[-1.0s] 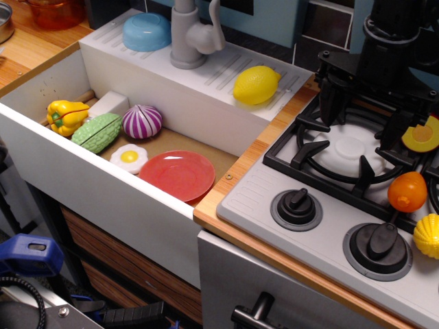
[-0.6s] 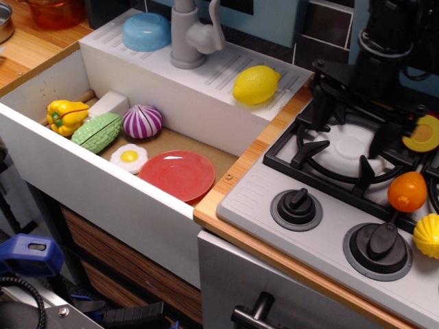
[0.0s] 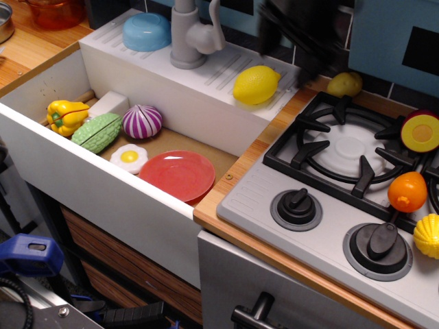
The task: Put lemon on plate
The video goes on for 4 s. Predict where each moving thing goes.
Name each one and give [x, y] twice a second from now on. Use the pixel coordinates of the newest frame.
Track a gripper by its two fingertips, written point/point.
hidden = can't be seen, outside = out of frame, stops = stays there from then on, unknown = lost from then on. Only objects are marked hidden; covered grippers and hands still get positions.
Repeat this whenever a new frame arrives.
yellow lemon: [257, 85] [257, 85] [257, 85] [261, 86] [264, 88] [253, 92] [219, 117] [192, 133] [176, 151]
black robot gripper: [264, 54]/[300, 86] [250, 58]/[280, 89] [241, 71]/[268, 99] [241, 76]/[266, 104] [247, 83]/[272, 108] [233, 91]/[259, 116] [198, 117]/[226, 143] [172, 133]/[198, 160] [156, 149]/[181, 178]

